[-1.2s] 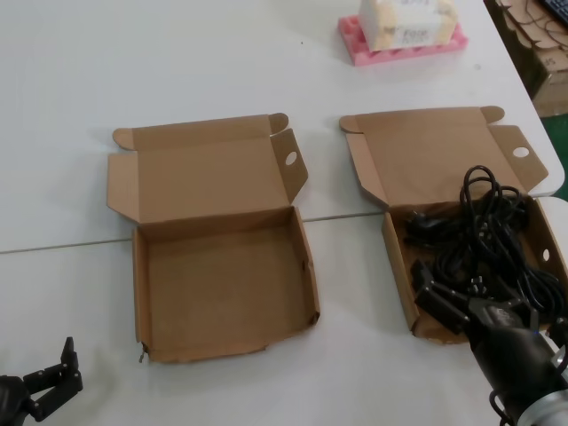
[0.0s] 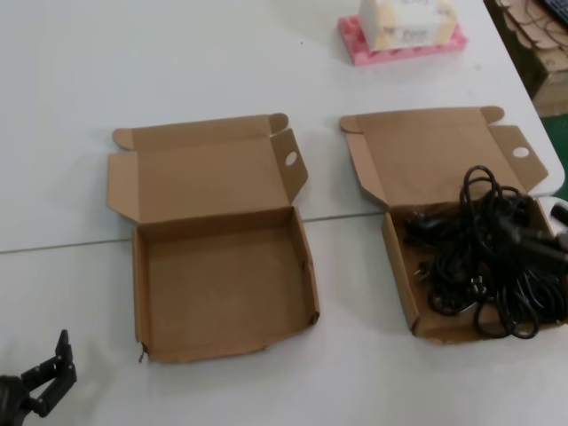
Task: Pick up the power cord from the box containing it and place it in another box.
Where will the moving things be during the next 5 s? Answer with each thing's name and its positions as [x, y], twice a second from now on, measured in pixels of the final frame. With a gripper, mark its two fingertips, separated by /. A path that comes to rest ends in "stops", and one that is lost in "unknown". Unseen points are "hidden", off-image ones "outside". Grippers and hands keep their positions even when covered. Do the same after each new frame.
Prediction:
bundled black power cord: [522, 264] [521, 264] [520, 264] [520, 260] [522, 250] [522, 214] [414, 186] [289, 223] [242, 259] [228, 270] [225, 273]
robot's left gripper: [6, 319]/[92, 317] [21, 313]/[81, 312] [41, 308]/[65, 308] [48, 307]/[58, 307] stops
robot's right gripper: [494, 213]/[562, 205] [480, 265]/[537, 250] [472, 258]/[525, 247] [486, 250]/[522, 243] [494, 237]/[512, 233] [503, 204]/[518, 199] [384, 138]/[399, 129] [240, 212]/[256, 206] [223, 236]/[242, 229] [223, 218]/[255, 207] outside

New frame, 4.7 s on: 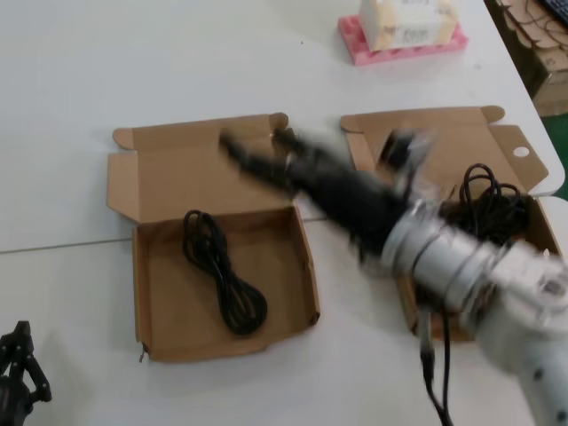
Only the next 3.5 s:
robot's left gripper: [49, 307]/[58, 307] [49, 307]/[58, 307] [44, 308]/[62, 308] [27, 311]/[77, 311] [6, 318]/[91, 317] outside/[97, 321] stops
robot's right gripper: [235, 129]/[276, 123] outside [284, 18]/[351, 33] [323, 90]/[390, 105] [357, 154]/[425, 167] [390, 211]/[460, 225] [419, 262]/[493, 277] [422, 267]/[496, 281]

